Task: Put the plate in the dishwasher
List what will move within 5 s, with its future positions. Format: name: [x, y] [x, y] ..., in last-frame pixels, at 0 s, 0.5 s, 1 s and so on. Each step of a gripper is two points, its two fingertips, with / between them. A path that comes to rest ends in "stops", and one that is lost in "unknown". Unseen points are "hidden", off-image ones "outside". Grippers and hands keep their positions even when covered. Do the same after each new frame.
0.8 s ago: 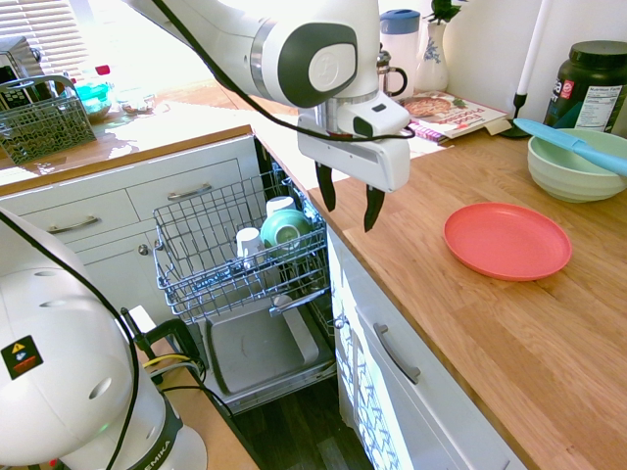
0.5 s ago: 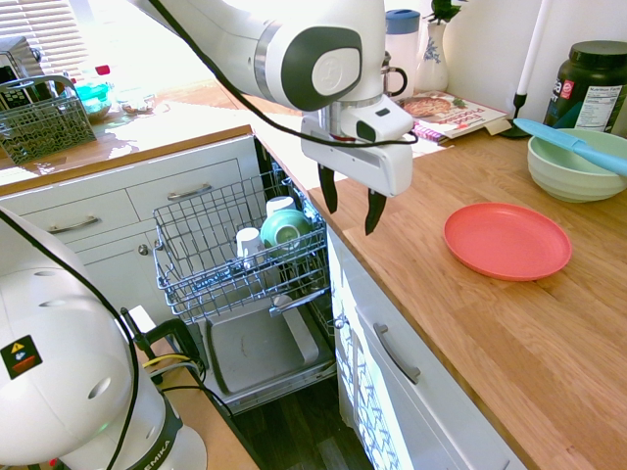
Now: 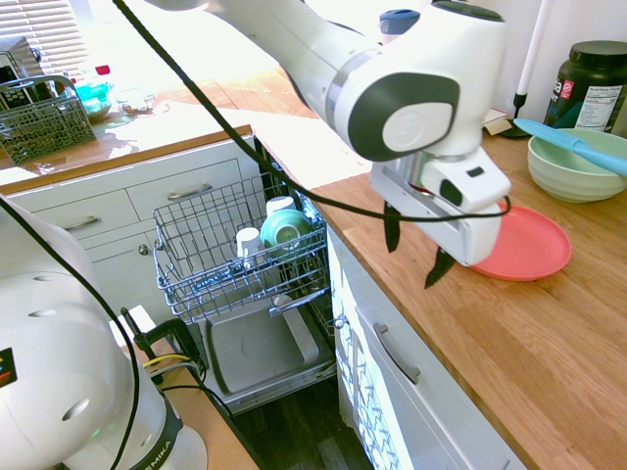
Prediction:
red plastic plate: [507, 242] [507, 242] [507, 242] [507, 242] [502, 236] [480, 200] [454, 154] [429, 112] [263, 65] [233, 136] [218, 173]
robot gripper: [391, 253]/[425, 288] [477, 265]/[511, 314] [500, 249]/[528, 298] [508, 248]/[529, 287] [509, 257]/[520, 278] [497, 217]/[504, 231] [481, 160]/[487, 170] [465, 106]/[470, 114] [279, 43]/[283, 40] [234, 106]/[238, 104] [218, 144]/[223, 142]

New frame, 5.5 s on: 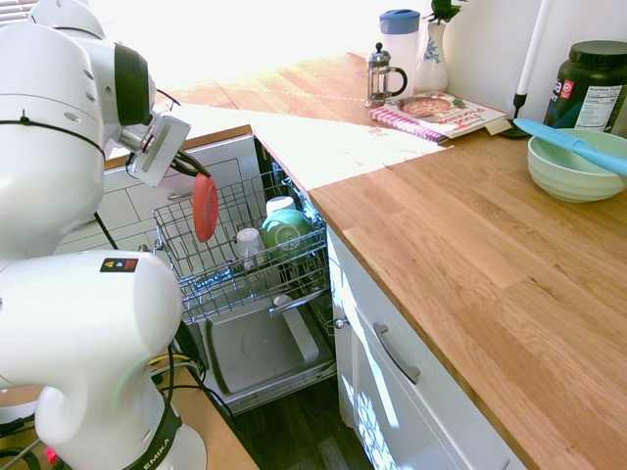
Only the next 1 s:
red plastic plate: [205, 206] [198, 224] [194, 231]
robot gripper: [206, 179]/[211, 176] [196, 195]/[202, 192] [188, 199]/[195, 192]

